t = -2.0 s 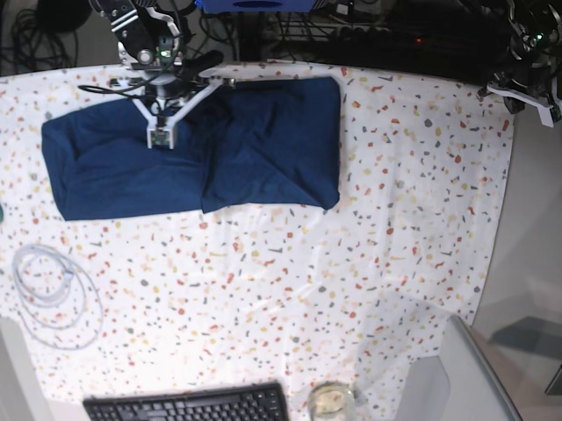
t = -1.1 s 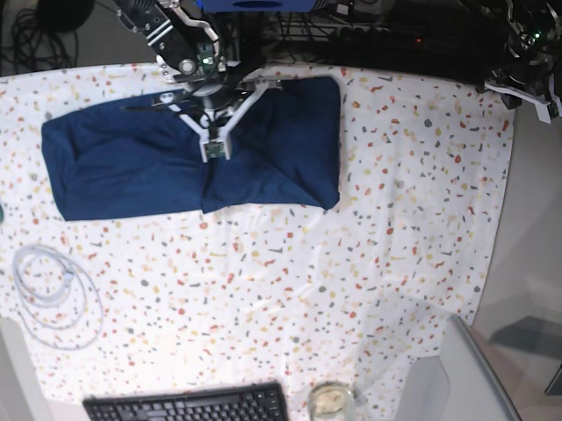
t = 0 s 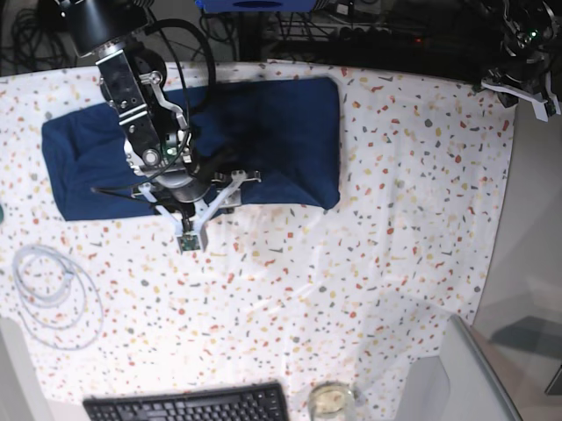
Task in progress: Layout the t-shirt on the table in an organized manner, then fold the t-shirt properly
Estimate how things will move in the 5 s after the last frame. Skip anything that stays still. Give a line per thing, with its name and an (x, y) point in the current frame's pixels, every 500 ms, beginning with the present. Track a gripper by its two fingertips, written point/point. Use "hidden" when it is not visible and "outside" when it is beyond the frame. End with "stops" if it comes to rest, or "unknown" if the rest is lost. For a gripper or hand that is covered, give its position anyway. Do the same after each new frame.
robot's left gripper: (504, 104)/(504, 104) (504, 105)/(504, 105) (503, 106)/(503, 106) (504, 106)/(504, 106) (505, 105)/(505, 105) (505, 105)/(505, 105) (504, 106)/(504, 106) (490, 110)/(490, 110) (407, 147)/(407, 147) (362, 156)/(362, 156) (337, 168)/(337, 168)
robot's right gripper: (227, 215)/(195, 216) (183, 190)/(182, 190) (190, 204)/(161, 202) (198, 133)/(170, 137) (198, 151)/(174, 154) (190, 120)/(190, 120) (200, 130)/(179, 132) (84, 206)/(50, 197) (47, 190)/(24, 177) (76, 173)/(51, 163) (103, 174)/(76, 166)

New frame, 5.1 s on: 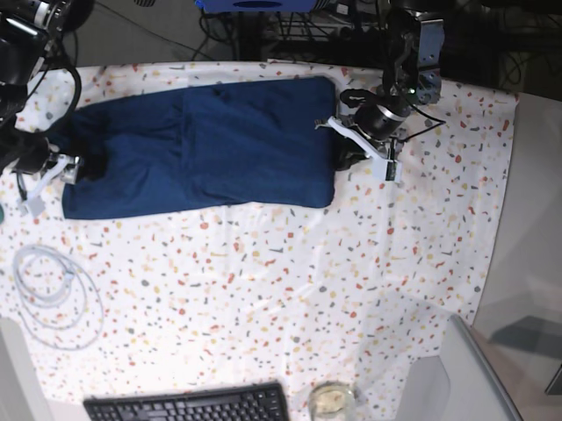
navy blue t-shirt: (197, 148) (194, 147) (192, 146) (204, 143) (225, 142) (238, 141) (243, 141) (248, 140) stops
robot's left gripper: (332, 167)/(331, 167) (307, 165)/(307, 165) (331, 162)/(330, 161) (448, 134)/(447, 134) (468, 127)/(468, 127) (467, 126)/(467, 126) (427, 124)/(427, 124) (339, 141)/(338, 141) (314, 150)/(313, 150) (369, 142)/(369, 142) (492, 113)/(492, 113)
robot's right gripper: (103, 174)/(76, 166) (100, 173)/(78, 167) (97, 168)/(94, 167) (112, 168)/(108, 168) (183, 158)/(178, 159) (242, 160)/(238, 161) (253, 153)/(248, 154) (253, 159)/(249, 161) (253, 162)/(249, 163) (255, 156)/(250, 158) (263, 162)/(259, 163)

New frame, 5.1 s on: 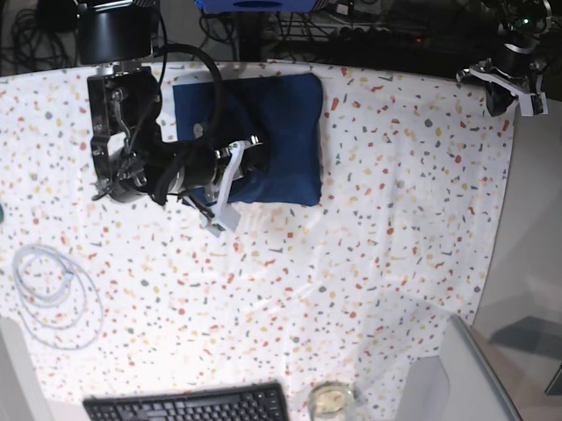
robot's left gripper: (492, 113)/(492, 113) (489, 115)/(489, 115) (489, 118)/(489, 118) (490, 122)/(490, 122) (491, 122)/(490, 122) (491, 122)/(490, 122) (466, 123)/(465, 123) (383, 146)/(371, 146) (356, 145)/(320, 145) (329, 147)/(295, 149) (300, 149)/(294, 149)
robot's right gripper: (263, 163)/(258, 164) (282, 158)/(247, 168) (314, 141)/(281, 163) (329, 151)/(307, 177) (240, 157)/(239, 158) (300, 92)/(300, 92) (252, 164)/(252, 165) (175, 178)/(174, 178) (171, 165)/(171, 165) (171, 165)/(170, 165) (158, 165)/(157, 165)

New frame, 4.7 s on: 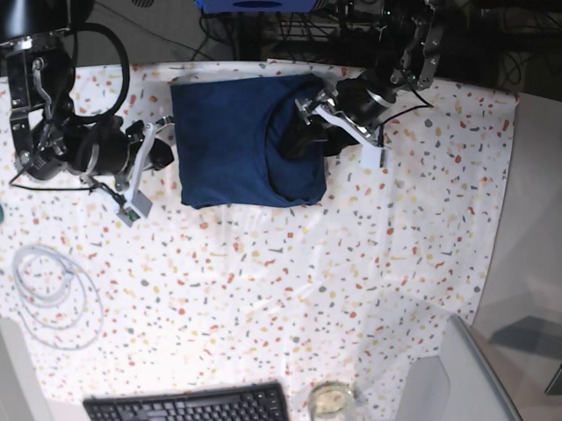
navy blue t-shirt: (251, 141) (256, 145) (267, 147) (258, 166) (240, 173) (234, 173) stops
robot's left gripper: (317, 150)/(283, 151) (300, 156)/(295, 156) (310, 175)/(305, 171) (266, 215)/(263, 209) (221, 208)/(221, 201) (215, 201)/(216, 194) (221, 228)/(225, 191) (225, 261)/(235, 213) (216, 265)/(227, 217) (220, 257)/(231, 208) (250, 322)/(236, 271)
robot's right gripper: (170, 165)/(170, 166) (135, 173)/(134, 173) (86, 173)/(86, 173) (66, 150)/(66, 150) (73, 125)/(73, 125) (74, 126)/(73, 126) (74, 126)/(73, 126) (74, 127)/(73, 127) stops

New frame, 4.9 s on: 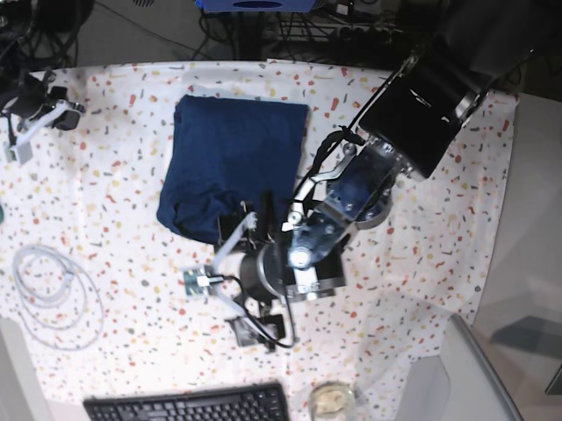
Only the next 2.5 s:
robot's left gripper: (227, 302)/(224, 247) (362, 199)/(362, 199) (389, 34)/(389, 34) outside outside outside
robot's right gripper: (72, 130)/(71, 130) (51, 144)/(51, 144) (31, 19)/(31, 19) outside outside outside

